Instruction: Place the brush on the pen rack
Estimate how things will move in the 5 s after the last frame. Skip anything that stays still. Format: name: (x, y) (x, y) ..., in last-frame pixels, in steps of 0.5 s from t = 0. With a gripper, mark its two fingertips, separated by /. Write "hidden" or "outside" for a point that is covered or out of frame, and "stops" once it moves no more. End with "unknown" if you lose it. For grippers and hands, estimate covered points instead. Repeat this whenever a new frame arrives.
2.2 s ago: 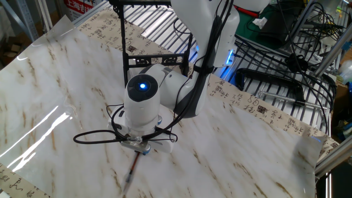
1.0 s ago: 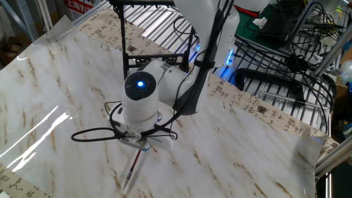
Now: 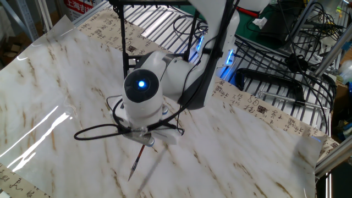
calligraphy brush with brown handle: (141, 150) (144, 142) (148, 136) (154, 130) (152, 120) (155, 116) (158, 110) (160, 107) (162, 105) stops
gripper: (147, 140)/(147, 140) (149, 131)/(149, 131) (154, 123)/(154, 123) (159, 117)/(159, 117) (157, 109)/(157, 109) (156, 105)/(156, 105) (161, 100)/(161, 100) (166, 94)/(166, 94) (167, 93)/(167, 93) stops

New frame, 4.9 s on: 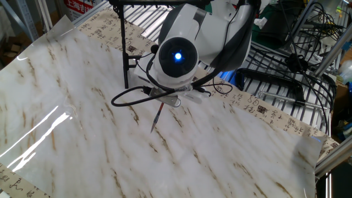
calligraphy brush with brown handle: (163, 103) (163, 103) (162, 102) (161, 102) (160, 102) (159, 101) (160, 99) (163, 93) (165, 86) (167, 79) (167, 79)
gripper: (168, 90)/(168, 90) (168, 90)/(168, 90) (168, 90)/(168, 90) (168, 91)/(168, 91) (167, 91)/(167, 91) (167, 91)/(167, 91) (167, 88)/(167, 88) (170, 82)/(170, 82) (172, 76)/(172, 76) (174, 67)/(174, 67) (174, 66)/(174, 66)

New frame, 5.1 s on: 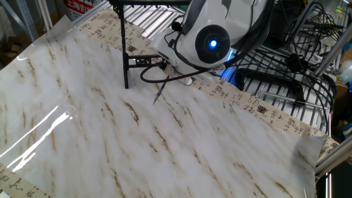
calligraphy brush with brown handle: (167, 79) (163, 72) (158, 62) (153, 57) (152, 54) (152, 52) (152, 49) (150, 48) (149, 47) (148, 44) (149, 42)
gripper: (174, 66)/(174, 66) (171, 61)/(171, 61) (167, 51)/(167, 51) (163, 42)/(163, 42) (162, 39)/(162, 39) (161, 36)/(161, 36) (161, 35)/(161, 35) (158, 34)/(158, 34) (155, 34)/(155, 34) (155, 33)/(155, 33) (156, 30)/(156, 30)

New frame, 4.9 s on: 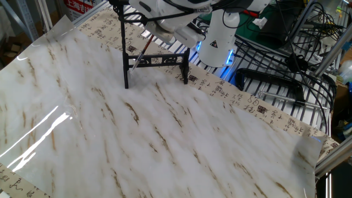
calligraphy brush with brown handle: (149, 42) (148, 42) (146, 44) (146, 44) (146, 45) (144, 45) (145, 49) (146, 49) (146, 50) (144, 50) (142, 51)

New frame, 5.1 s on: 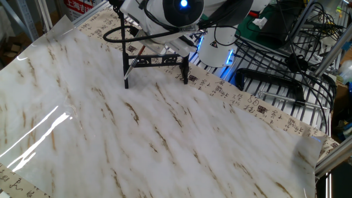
calligraphy brush with brown handle: (141, 51) (140, 50) (139, 49) (135, 45) (131, 47) (131, 47) (134, 47) (135, 46) (136, 44) (138, 42) (139, 41)
gripper: (151, 35)/(151, 35) (148, 37)/(148, 37) (147, 36)/(147, 36) (141, 33)/(141, 33) (141, 33)/(141, 33) (143, 35)/(143, 35) (144, 34)/(144, 34) (144, 33)/(144, 33) (147, 31)/(147, 31) stops

